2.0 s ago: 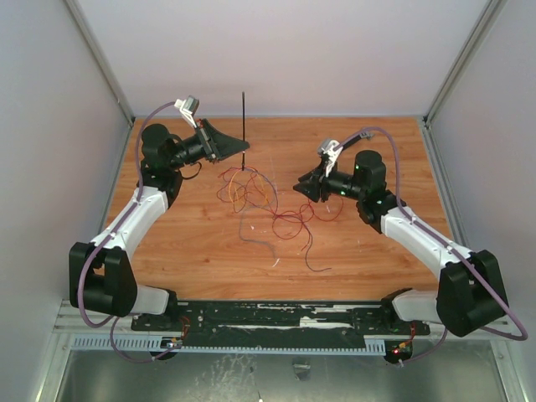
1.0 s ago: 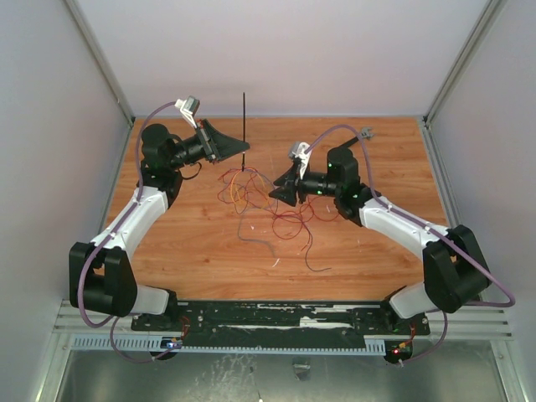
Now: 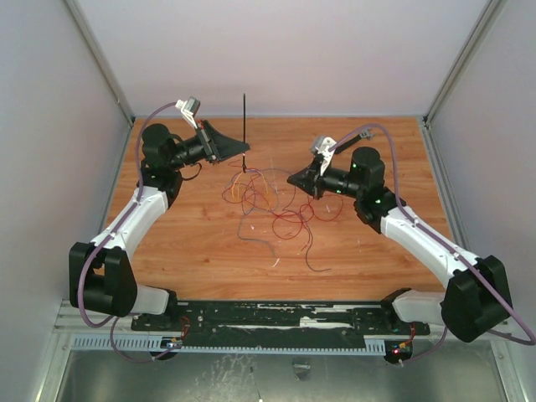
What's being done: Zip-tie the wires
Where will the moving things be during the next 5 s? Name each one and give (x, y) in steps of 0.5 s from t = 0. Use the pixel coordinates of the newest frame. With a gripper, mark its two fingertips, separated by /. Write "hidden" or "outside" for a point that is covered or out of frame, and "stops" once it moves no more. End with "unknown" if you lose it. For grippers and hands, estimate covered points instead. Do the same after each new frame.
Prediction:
right gripper: (286, 181)/(287, 178) (282, 181)/(283, 179) (268, 173)/(269, 171) (267, 155)/(268, 152) (269, 148)/(269, 146) (276, 144)/(277, 141) (288, 149)/(290, 146) (299, 175)/(303, 169) (304, 184)/(318, 167) (271, 167)/(282, 155) (244, 165)/(251, 156)

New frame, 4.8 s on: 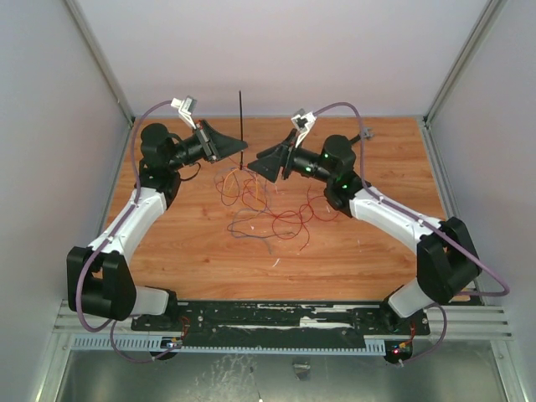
black zip tie: (241, 131) (241, 130) (241, 130) (243, 130) (246, 130) (248, 128) (251, 126) (252, 124) (254, 124) (261, 124) (302, 117)
bundle of colored wires: (269, 205) (270, 205) (270, 205) (270, 205) (270, 205) (271, 205) (272, 205) (273, 205) (273, 205) (276, 207) (289, 206)
left gripper: (247, 143)/(247, 147) (247, 143)/(247, 147) (247, 143)/(247, 147) (249, 142)/(249, 146) (250, 142)/(250, 145) (253, 139)/(253, 142) (255, 136)/(255, 139) (257, 134)/(257, 137) (258, 133)/(258, 136) (265, 133)/(265, 137) (307, 129)/(307, 132)
right gripper: (247, 166)/(256, 155) (237, 163)/(241, 157) (236, 162)/(238, 160) (237, 161)/(239, 158) (238, 159)/(240, 157) (241, 161)/(243, 158) (244, 162)/(245, 160) (246, 164)/(248, 161) (248, 164)/(250, 161) (258, 170)/(265, 163) (309, 177)/(330, 164)

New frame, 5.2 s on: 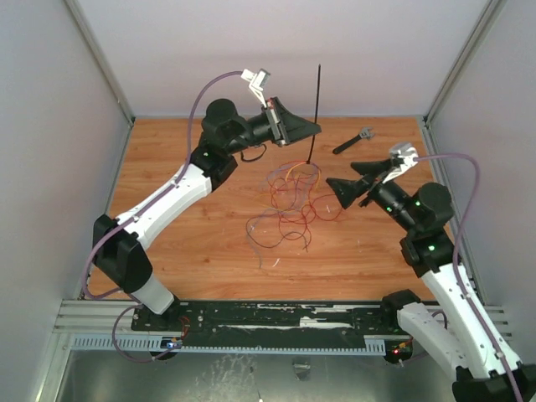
black zip tie: (316, 115) (284, 128) (266, 144) (259, 143) stops
left gripper: (321, 127)/(321, 131) (290, 134)/(290, 138) (265, 140)/(273, 147) (247, 125)/(272, 141) (227, 133)/(258, 154) (190, 157)/(218, 166) (156, 181)/(179, 175) (163, 187)/(178, 183) (169, 198)/(181, 190) (165, 205)/(180, 193) (157, 198)/(184, 193)
right gripper: (326, 179)/(351, 164) (328, 176)/(354, 165) (326, 177)/(353, 166) (325, 175)/(352, 164) (327, 173)/(354, 161) (347, 192)/(367, 176) (366, 219)/(377, 196) (364, 219)/(370, 198) (364, 214)/(371, 193) stops

